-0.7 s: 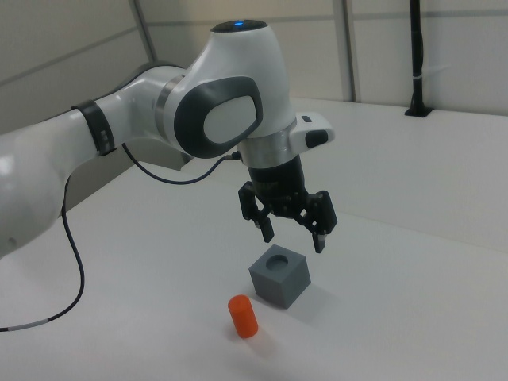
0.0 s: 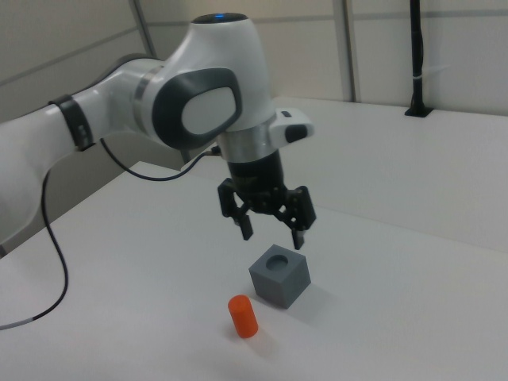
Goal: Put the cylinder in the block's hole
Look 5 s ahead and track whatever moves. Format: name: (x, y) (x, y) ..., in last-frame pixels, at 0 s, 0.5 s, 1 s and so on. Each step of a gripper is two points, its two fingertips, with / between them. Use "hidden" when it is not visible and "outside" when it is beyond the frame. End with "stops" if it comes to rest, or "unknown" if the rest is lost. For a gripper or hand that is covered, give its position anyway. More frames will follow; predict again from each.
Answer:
orange cylinder: (243, 317) (243, 317) (243, 315) (243, 307) (243, 298) (260, 265) (275, 247) (280, 246) stops
gray block with hole: (279, 276) (279, 276) (279, 276) (279, 276) (279, 276) (284, 272) (287, 269) stops
gripper: (298, 246)/(252, 238) (254, 266)/(211, 263) (251, 295)/(210, 295) (254, 307)/(215, 308) (245, 306)/(223, 307) (267, 251)/(246, 250) (284, 247)/(263, 244) (288, 243)/(267, 241) (290, 241)/(262, 238) (290, 237)/(246, 232) (305, 251)/(261, 244)

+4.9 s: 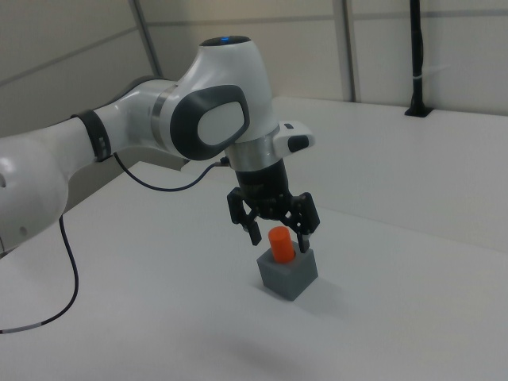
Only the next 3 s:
gripper: (304, 249)/(260, 243) (305, 257)/(260, 249) stops

